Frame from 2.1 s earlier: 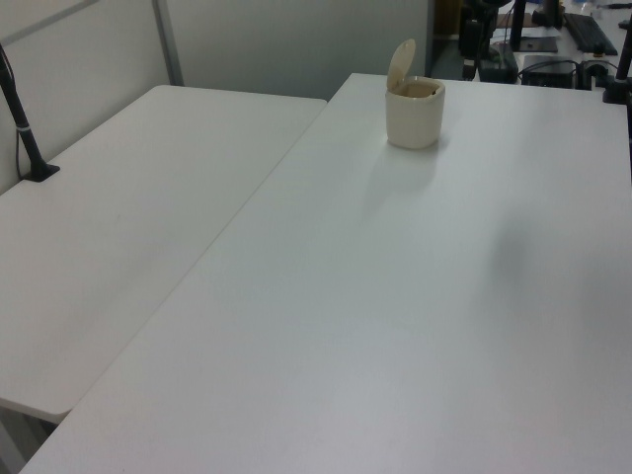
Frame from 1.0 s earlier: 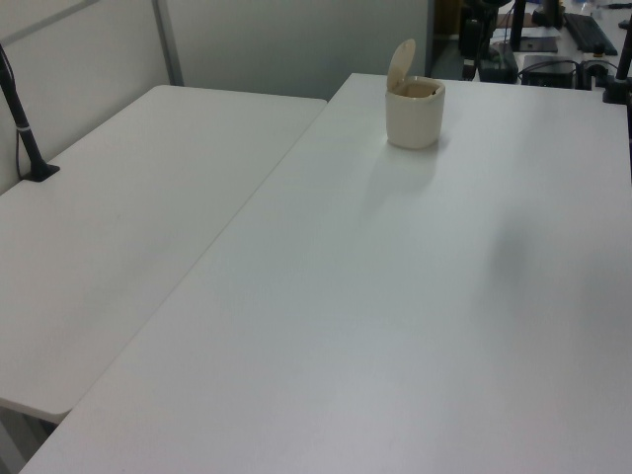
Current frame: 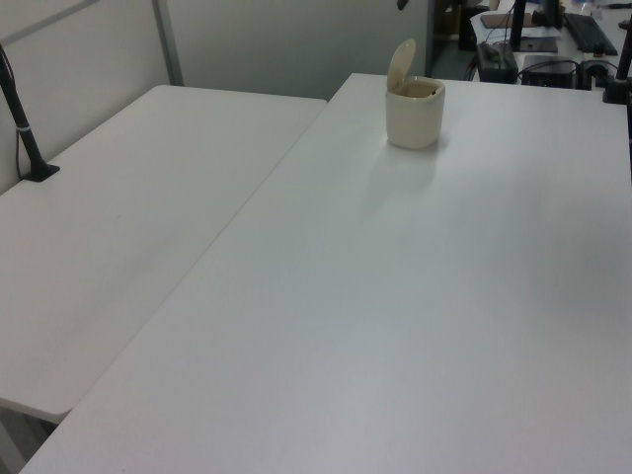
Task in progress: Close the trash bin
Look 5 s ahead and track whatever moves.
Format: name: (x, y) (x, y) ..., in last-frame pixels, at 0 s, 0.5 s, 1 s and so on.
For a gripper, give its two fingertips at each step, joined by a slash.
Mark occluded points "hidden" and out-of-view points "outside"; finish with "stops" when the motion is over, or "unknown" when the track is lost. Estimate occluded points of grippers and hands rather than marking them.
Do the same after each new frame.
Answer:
gripper: (432, 18)/(400, 7) (405, 1)/outside (396, 16)/(395, 16) (395, 31)/(395, 31) (394, 36)/(394, 36) (393, 41)/(393, 41) (394, 45)/(394, 45) (403, 51)/(402, 51) (406, 61)/(406, 61) (408, 74)/(407, 74) (408, 84)/(408, 84)

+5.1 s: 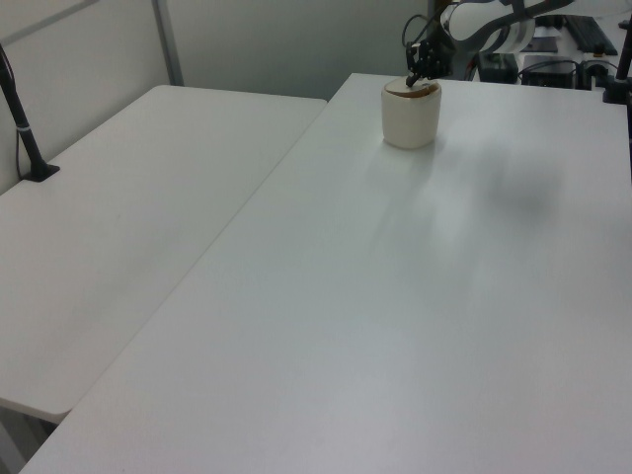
gripper: (408, 84)/(408, 84) (414, 90)/(413, 90) (415, 92)/(415, 92) (415, 92)/(415, 92) (416, 93)/(415, 92) (421, 84)/(421, 84) (429, 52)/(429, 52) (453, 53)/(448, 51) (462, 75)/(457, 76) (465, 75)/(462, 77) (488, 71)/(484, 83)

